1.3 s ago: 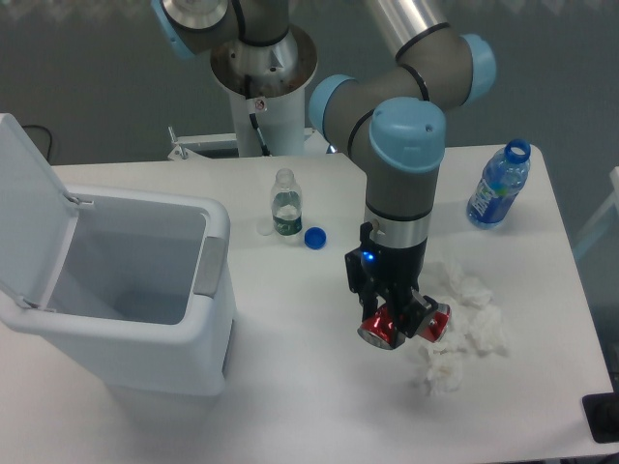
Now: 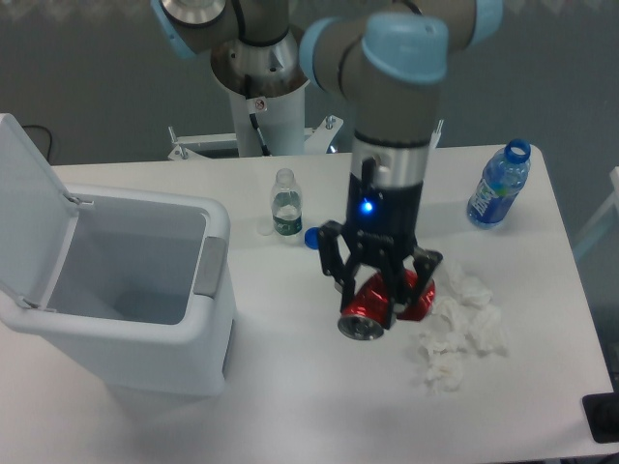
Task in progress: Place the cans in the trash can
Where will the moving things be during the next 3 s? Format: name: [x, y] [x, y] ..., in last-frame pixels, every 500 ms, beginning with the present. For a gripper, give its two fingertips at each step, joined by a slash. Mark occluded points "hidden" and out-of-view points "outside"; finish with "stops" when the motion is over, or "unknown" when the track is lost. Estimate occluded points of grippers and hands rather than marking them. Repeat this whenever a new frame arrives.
crushed red can: [386, 304] [310, 264] [207, 238] [150, 247] [131, 298] [132, 319] [146, 309]
gripper: [391, 329]/[352, 314] [310, 279]/[265, 266] [207, 254]/[165, 238] [141, 255]/[102, 235] [126, 263]/[83, 238] [145, 261]/[83, 228] [222, 244]/[152, 218]

